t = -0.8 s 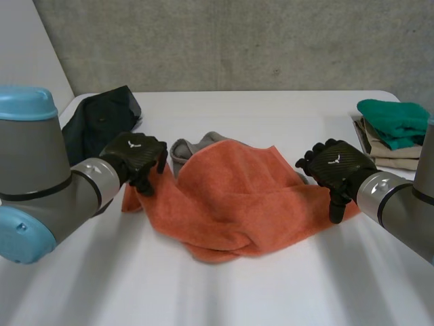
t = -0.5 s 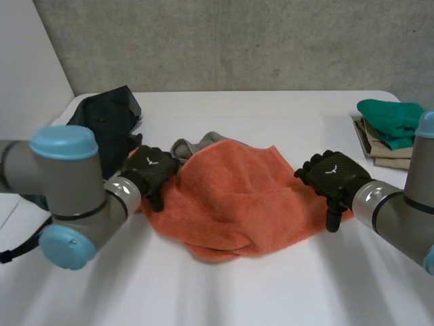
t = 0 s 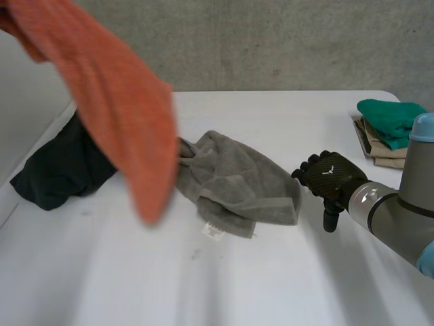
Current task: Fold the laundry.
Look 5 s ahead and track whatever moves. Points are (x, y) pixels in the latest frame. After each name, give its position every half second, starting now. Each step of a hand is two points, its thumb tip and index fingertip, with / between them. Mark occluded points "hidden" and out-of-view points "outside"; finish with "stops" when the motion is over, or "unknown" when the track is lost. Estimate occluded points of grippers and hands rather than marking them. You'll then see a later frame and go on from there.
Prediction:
orange towel: (107, 95) (68, 146) stops
grey towel: (232, 182) (232, 182) (236, 164) (240, 146) (245, 152) (237, 182) (232, 200) (231, 197) (230, 194) (231, 193) (235, 192)
left robot hand: outside (69, 103)/(73, 41) (90, 99)/(96, 54) (112, 96)/(118, 67) (131, 125)/(138, 109) (132, 168)/(143, 118) (130, 233)/(141, 164) (129, 284)/(138, 224) (131, 266)/(139, 218) (126, 256)/(136, 213) (133, 253)/(141, 222)
right robot hand: (330, 229)/(294, 175) (326, 228)/(292, 173) (342, 181)/(318, 139) (359, 135)/(343, 106) (375, 114)/(366, 97) (357, 149)/(342, 107) (331, 203)/(312, 150) (315, 236)/(297, 200) (340, 188)/(329, 168) (378, 141)/(370, 125) (383, 148)/(375, 133)

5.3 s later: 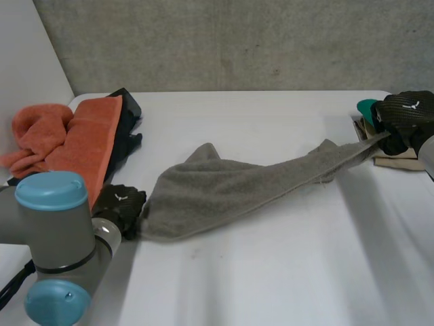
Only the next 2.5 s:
grey towel: (239, 188) (261, 143) (258, 79) (249, 136) (247, 159) (250, 160)
left robot hand: (134, 235)/(141, 216) (57, 130)/(65, 106) (88, 7)/(96, 0) (114, 142)/(128, 117) (128, 203)/(142, 174) (132, 213)/(144, 186)
right robot hand: (387, 148)/(379, 132) outside outside (386, 181)/(377, 165) (388, 178)/(379, 163) (391, 175)/(381, 160)

